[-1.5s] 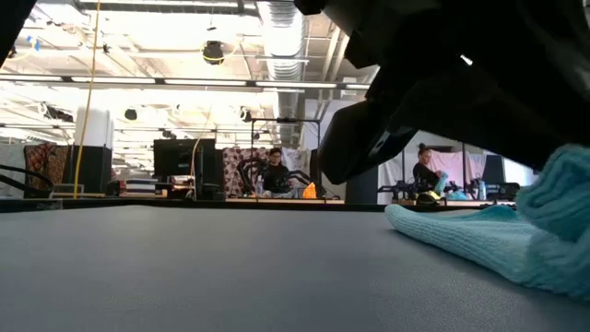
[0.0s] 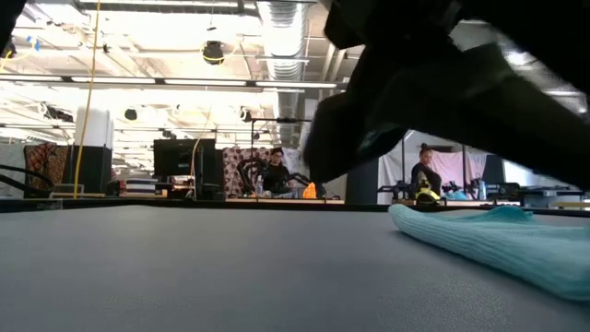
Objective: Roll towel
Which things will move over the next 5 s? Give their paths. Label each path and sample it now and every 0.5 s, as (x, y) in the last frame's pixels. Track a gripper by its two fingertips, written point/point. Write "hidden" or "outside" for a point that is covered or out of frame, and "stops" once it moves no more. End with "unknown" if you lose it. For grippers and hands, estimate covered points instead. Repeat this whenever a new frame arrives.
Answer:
turquoise towel: (514, 243) (517, 242) (520, 241) (518, 242) (509, 261) (502, 263) (502, 261) (499, 258) (496, 252) (494, 245) (494, 245)
robot's left gripper: outside outside outside outside outside (531, 244)/outside outside outside outside outside outside

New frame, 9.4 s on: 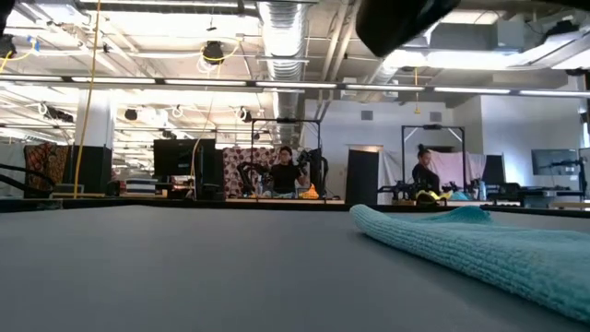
turquoise towel: (496, 251) (496, 251) (498, 246) (501, 235) (495, 232) (495, 232) (495, 232) (495, 232) (488, 229) (485, 225) (485, 220)
robot's left gripper: outside outside (466, 136)/(523, 126) (461, 136)/(514, 128) (430, 142)/(468, 143) (427, 123)/(464, 126) (543, 75)/outside outside outside outside outside
robot's right gripper: outside outside outside outside outside (585, 195)/(586, 174) (573, 181)/(579, 181) (578, 222)/(581, 225) (528, 230)/(537, 226) (443, 220)/(460, 216) (453, 214)/(467, 210)

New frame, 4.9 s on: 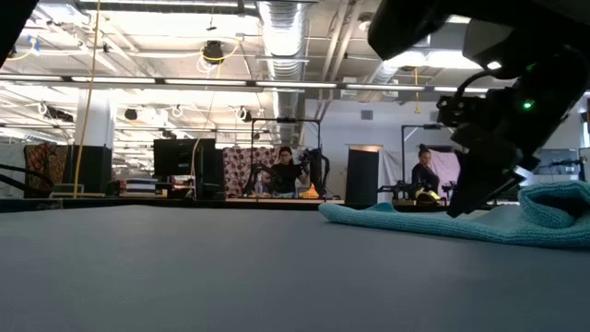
turquoise towel: (484, 220) (489, 220) (493, 220) (493, 220) (493, 220) (478, 220) (466, 220) (466, 220) (453, 219) (433, 218) (433, 218)
robot's right gripper: (447, 212)/(461, 210) (507, 206)/(520, 199) (504, 180)/(525, 183) (476, 174)/(496, 177) (445, 212)/(465, 212) (426, 223)/(448, 224) (382, 197)/(404, 209) (383, 199)/(404, 210) (346, 206)/(368, 224) (308, 186)/(331, 201) (399, 173)/(414, 173)

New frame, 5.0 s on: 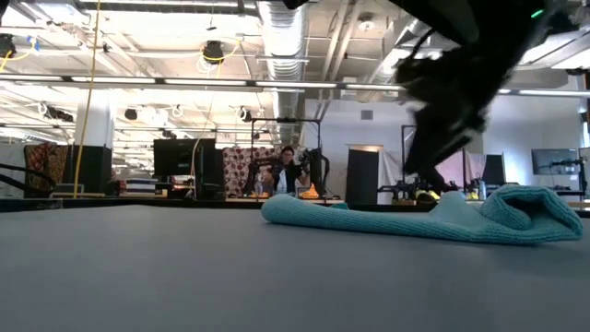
turquoise towel: (433, 218) (433, 218) (433, 218) (434, 218) (437, 218) (436, 210) (391, 176) (379, 149) (389, 123) (385, 130) (377, 146)
robot's left gripper: outside outside outside outside outside outside (346, 25)/(378, 17) (278, 3)/outside outside outside outside
robot's right gripper: (399, 173)/(414, 173) (555, 129)/(509, 124) outside/(524, 173) (521, 209)/(478, 177) (548, 234)/(506, 211) (526, 208)/(524, 206) (440, 122)/(440, 121) (370, 63)/(370, 62) (404, 43)/(404, 43) (481, 105)/(481, 105) (462, 104)/(462, 104)

